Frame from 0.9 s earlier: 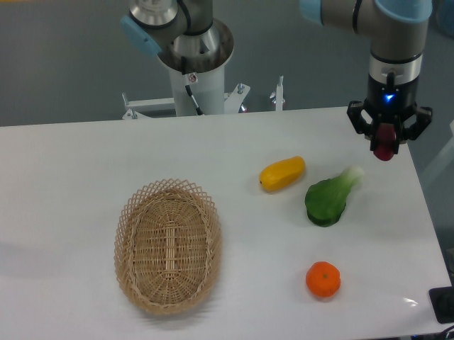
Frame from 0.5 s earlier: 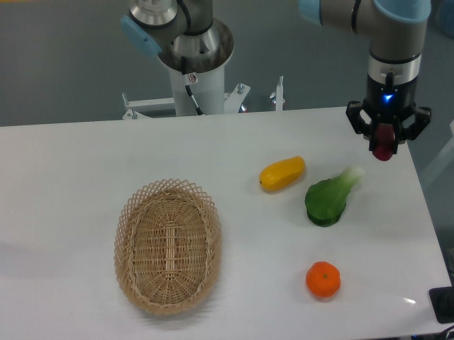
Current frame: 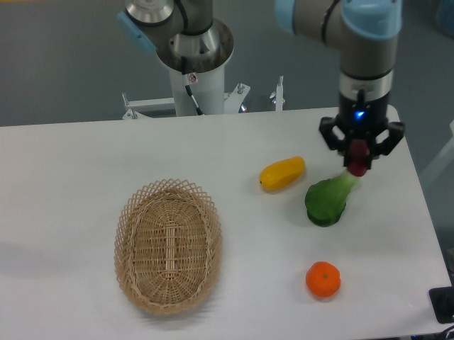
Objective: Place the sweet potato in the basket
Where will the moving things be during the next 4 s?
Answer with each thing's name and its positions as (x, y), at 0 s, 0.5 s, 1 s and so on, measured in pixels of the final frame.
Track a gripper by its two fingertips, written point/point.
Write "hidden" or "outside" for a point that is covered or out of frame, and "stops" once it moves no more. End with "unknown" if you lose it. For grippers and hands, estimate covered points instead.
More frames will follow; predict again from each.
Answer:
purple sweet potato: (358, 157) (291, 191) (223, 225) (181, 244) (172, 243) (166, 243) (167, 245) stops
gripper: (364, 165)/(351, 164) (306, 195)/(293, 194) (228, 238)/(215, 237) (175, 254)/(163, 252) (169, 258)/(158, 255) (176, 259)/(143, 251) (200, 257)/(161, 252) (289, 232)/(243, 234) (350, 183)/(302, 174)

